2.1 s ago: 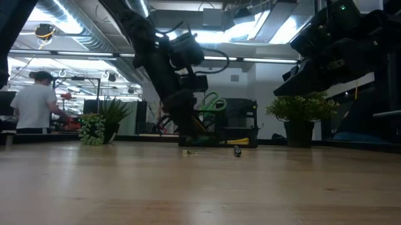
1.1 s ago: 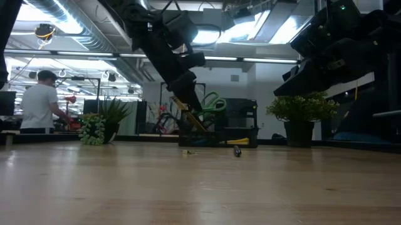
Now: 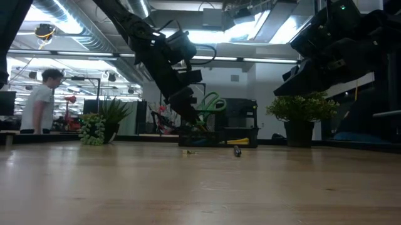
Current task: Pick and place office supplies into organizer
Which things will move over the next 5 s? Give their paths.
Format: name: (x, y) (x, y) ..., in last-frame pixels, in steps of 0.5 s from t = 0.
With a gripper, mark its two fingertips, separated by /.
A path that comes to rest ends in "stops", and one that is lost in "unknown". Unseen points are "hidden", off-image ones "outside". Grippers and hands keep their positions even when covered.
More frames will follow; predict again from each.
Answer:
green binder clip: (200, 123) (199, 123) (200, 141) stops
robot's left gripper: (193, 123)/(194, 124) (192, 123)/(193, 124) (192, 123)/(194, 124) (191, 114)/(190, 115) (176, 123)/(175, 124) (178, 131)/(180, 131) (173, 140)/(179, 140) (180, 152)/(189, 152) (184, 154)/(190, 155) (185, 153)/(187, 157) (186, 156)/(186, 159)

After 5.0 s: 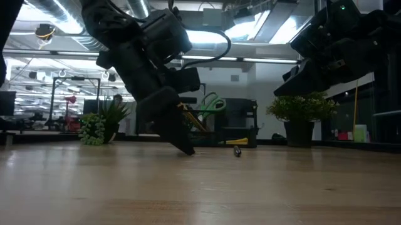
robot's left gripper: (186, 156)/(186, 159) (186, 157)/(185, 160) (186, 158)/(185, 160) (187, 157)/(186, 159) (189, 148)/(188, 149) (204, 114)/(205, 115) (201, 109)/(202, 110) (200, 113)/(201, 114) (195, 126)/(196, 128) (194, 128)/(196, 129) (202, 116)/(204, 118)

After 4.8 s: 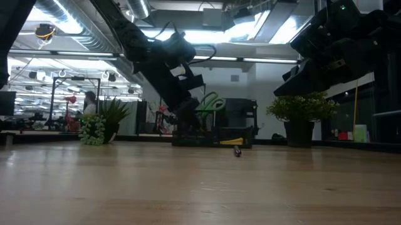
black pen: (237, 151) (237, 151) (237, 151) (237, 151) (237, 151) (237, 151) (237, 151) (237, 151) (238, 151) (242, 151) (249, 151)
robot's left gripper: (196, 125)/(199, 128) (213, 83)/(214, 84) (192, 59)/(192, 59) (165, 55)/(165, 55) (140, 57)/(140, 57) (116, 43)/(116, 43) (102, 49)/(101, 49) (101, 52)/(100, 52) (99, 55)/(99, 55) stops
robot's right gripper: (275, 93)/(275, 93) (273, 89)/(273, 90) (256, 59)/(255, 60) (240, 68)/(240, 68) (233, 99)/(233, 100) (226, 131)/(227, 131) (223, 130)/(232, 131) (226, 139)/(239, 140) (226, 146)/(239, 147) (234, 151)/(246, 151) (241, 159)/(251, 158)

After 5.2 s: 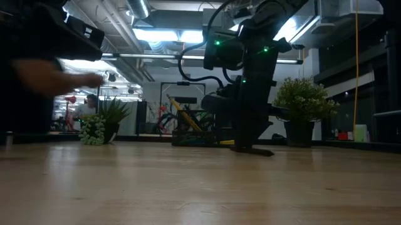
black pen: (252, 151) (246, 145) (237, 134) (201, 91) (203, 81) (198, 90) (192, 99) (189, 108) (190, 114) (194, 120) (194, 120)
robot's left gripper: (99, 55)/(99, 55) (100, 55)/(100, 55) (107, 57)/(107, 57) (110, 58)/(110, 58) (116, 59)/(116, 59) (121, 60)/(121, 60) (121, 60)/(121, 60) (121, 60)/(121, 60) (121, 60)/(121, 60) (123, 55)/(123, 55) (124, 19)/(124, 19)
robot's right gripper: (244, 159)/(249, 159) (239, 153)/(242, 153) (219, 135)/(221, 135) (190, 92)/(192, 92) (194, 78)/(195, 78) (185, 82)/(186, 82) (182, 92)/(183, 92) (186, 102)/(187, 102) (182, 104)/(187, 105) (189, 81)/(193, 82) (198, 42)/(198, 43)

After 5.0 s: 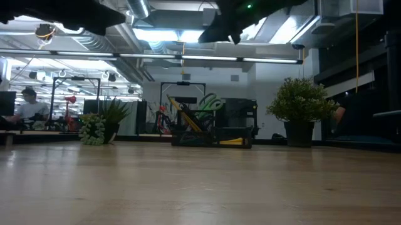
robot's left gripper: (124, 19)/(124, 19) (116, 28)/(116, 28) (114, 52)/(114, 52) (115, 60)/(115, 59) stops
robot's right gripper: (198, 42)/(198, 43) (236, 25)/(236, 25) (280, 20)/(280, 20) (289, 44)/(289, 45) (290, 48)/(289, 49) (299, 40)/(297, 41) (326, 27)/(323, 29) (333, 14)/(330, 16) (331, 23)/(329, 25) stops

